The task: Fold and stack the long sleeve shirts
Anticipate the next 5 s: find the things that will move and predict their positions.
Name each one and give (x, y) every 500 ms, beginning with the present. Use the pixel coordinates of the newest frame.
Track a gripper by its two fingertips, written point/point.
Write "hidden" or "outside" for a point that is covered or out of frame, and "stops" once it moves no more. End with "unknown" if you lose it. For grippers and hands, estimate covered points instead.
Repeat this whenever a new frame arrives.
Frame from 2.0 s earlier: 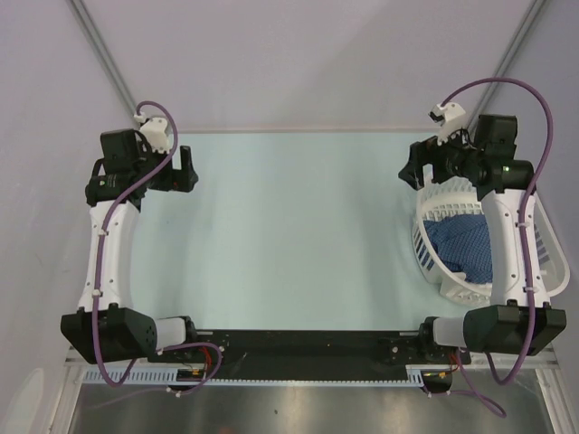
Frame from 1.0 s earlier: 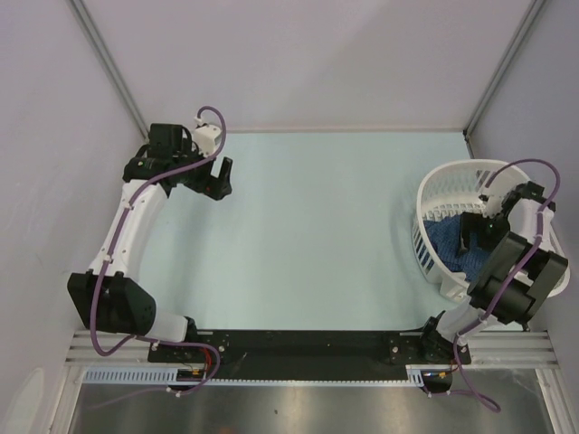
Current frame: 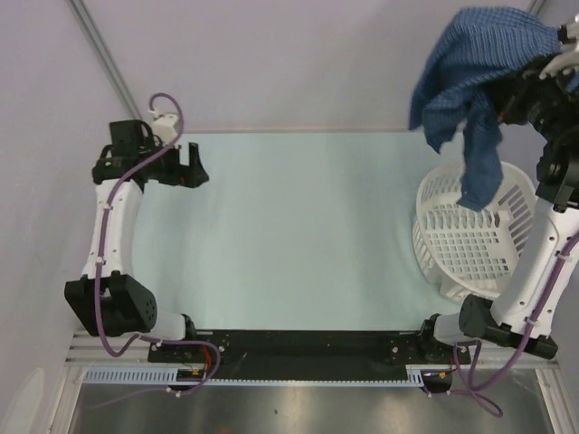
blue checked shirt: (479, 86) (319, 154) (256, 202) (259, 216) (253, 217) (251, 217) (251, 216) (253, 214) stops
robot's left gripper: (180, 173)/(208, 177) (153, 170)/(181, 169) (178, 215)/(202, 228) (212, 267)/(229, 285) (202, 239)/(202, 239) (186, 223)/(186, 223) (189, 224)/(189, 224) (189, 225)/(189, 225) (189, 225)/(189, 225) (196, 238)/(196, 238) (199, 237)/(199, 237)
robot's right gripper: (487, 82)/(487, 82) (289, 85)/(293, 82) (328, 196)/(349, 186) (309, 218)/(324, 209) (298, 217)/(307, 213) (273, 247)/(276, 228) (265, 263)/(265, 259) (279, 227)/(279, 227) (262, 135)/(264, 132) (297, 172)/(314, 159) (316, 210)/(330, 197)

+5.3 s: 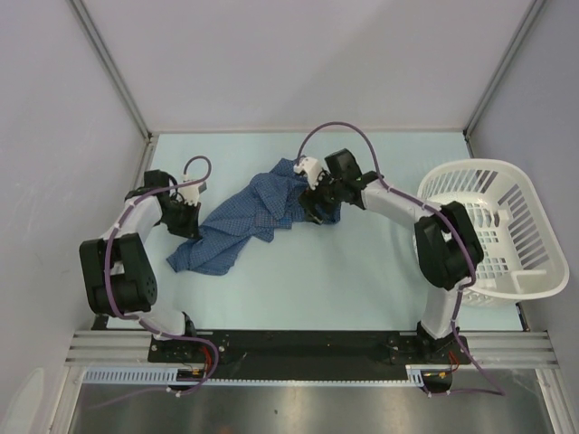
blue checked shirt: (256, 212) (256, 212) (256, 213) (258, 212) (261, 209) (261, 209) (255, 199) (268, 188) (283, 176) (291, 149) (287, 143)
robot's left gripper: (200, 238)/(200, 238) (199, 236)/(199, 236) (199, 238)/(199, 238) (199, 239)/(199, 239) (202, 240)/(202, 240) (202, 242)/(202, 242) (185, 201)/(185, 201) (171, 187)/(171, 187) (154, 155)/(154, 155) (111, 120)/(111, 120) (55, 88)/(55, 88)
robot's right gripper: (305, 219)/(318, 202) (275, 226)/(286, 207) (282, 217)/(282, 217) (279, 164)/(279, 164) (315, 189)/(331, 188) (327, 197)/(339, 195) (364, 160)/(364, 160) (401, 134)/(401, 134) (403, 101)/(403, 101) (464, 52)/(464, 52) (523, 14)/(523, 14)

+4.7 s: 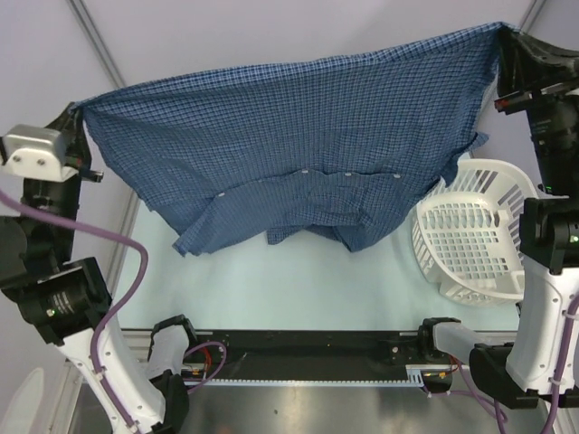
blue checked shirt: (294, 137) (282, 146) (270, 155) (271, 75) (278, 174) (283, 176) (284, 200) stops
robot's left gripper: (76, 98)/(76, 98) (99, 90)/(99, 90) (141, 74)/(141, 74) (105, 55)/(105, 55) (181, 199)/(181, 199) (174, 215)/(174, 215) (181, 258)/(187, 274) (200, 248)/(205, 266) (198, 249)/(203, 262) (196, 259)/(198, 266) (196, 266)/(196, 266)
robot's right gripper: (507, 25)/(507, 25) (451, 51)/(451, 51) (396, 43)/(396, 43) (452, 7)/(452, 7) (371, 199)/(371, 199) (385, 206)/(385, 206) (377, 268)/(387, 245) (362, 250)/(372, 238) (361, 214)/(372, 210) (356, 208)/(365, 206) (360, 210)/(360, 210)

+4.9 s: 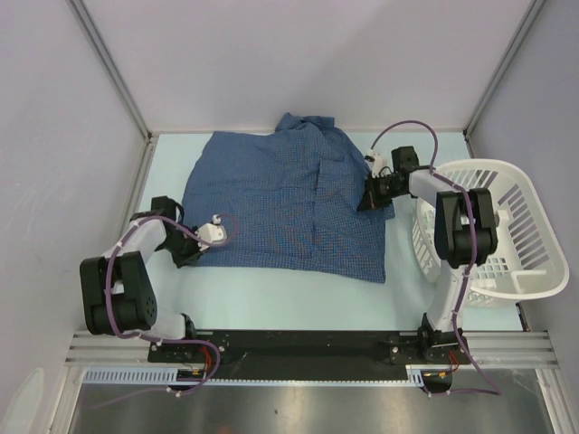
blue checked shirt: (284, 202) (281, 204) (276, 214) (273, 218) (277, 209) (281, 201) (283, 195) stops
robot's left gripper: (196, 263)/(196, 264) (188, 270)/(188, 270) (188, 292)/(188, 292) (189, 291)/(188, 302) (186, 285)/(186, 285) (181, 227)/(181, 227) (186, 215)/(186, 215) (186, 210)/(186, 210) (187, 208)/(187, 208) (181, 206)/(186, 211) (184, 233)/(191, 242)
robot's right gripper: (358, 210)/(358, 210) (363, 218)/(363, 218) (367, 260)/(367, 260) (364, 261)/(364, 261) (359, 211)/(359, 211) (350, 136)/(350, 136) (336, 119)/(336, 119) (334, 108)/(334, 108) (332, 109)/(332, 109) (316, 141)/(325, 129) (351, 191)/(360, 184)

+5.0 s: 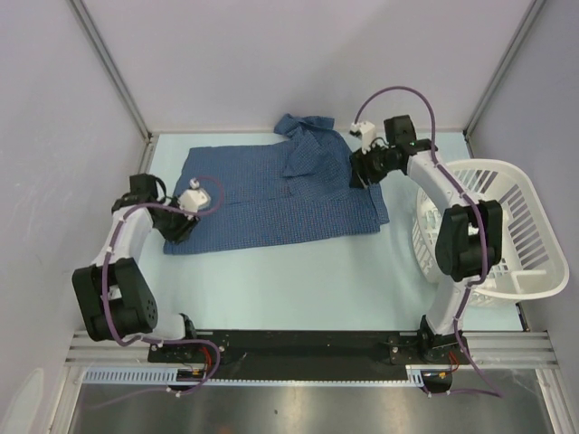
blue checked shirt: (280, 193) (280, 193) (280, 193) (282, 199) (287, 206) (288, 207) (286, 218) stops
robot's left gripper: (182, 228)/(189, 238) (187, 258)/(192, 271) (182, 252)/(183, 255) (180, 264)/(180, 264) (179, 253)/(183, 276) (181, 252)/(181, 256) (173, 278)/(173, 278) (165, 216)/(176, 245) (165, 179)/(188, 202) (158, 183)/(184, 204) (170, 196)/(195, 214)
robot's right gripper: (350, 186)/(360, 178) (366, 235)/(375, 228) (373, 232)/(373, 232) (375, 247)/(375, 247) (383, 265)/(383, 265) (385, 263)/(385, 263) (386, 271)/(386, 271) (358, 216)/(372, 200) (323, 170)/(339, 170) (312, 183)/(316, 184) (308, 258)/(309, 255)

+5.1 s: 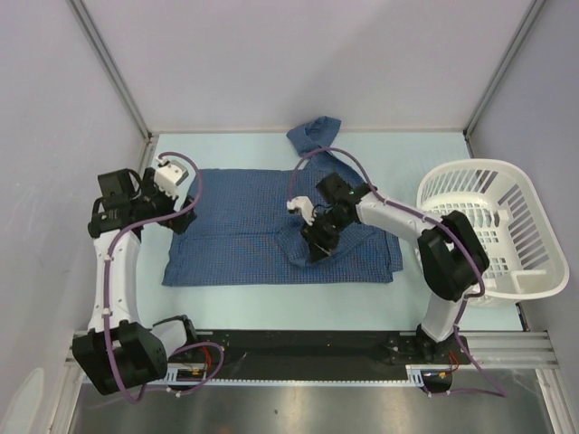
robot's left gripper: (171, 197)/(196, 215) (176, 193)/(202, 209) (177, 191)/(202, 207) (176, 192)/(202, 207) (174, 196)/(200, 209) (171, 204)/(198, 214) (166, 212)/(193, 218) (174, 226)/(199, 230) (178, 231)/(203, 233) (171, 229)/(197, 232) (163, 247)/(184, 254)
robot's right gripper: (311, 261)/(314, 254) (328, 233)/(339, 221) (325, 234)/(335, 226) (341, 190)/(341, 190) (366, 123)/(366, 123) (325, 134)/(325, 134) (292, 191)/(292, 191) (258, 226)/(258, 226) (229, 211)/(229, 211) (231, 216)/(241, 215) (335, 251)/(341, 247)

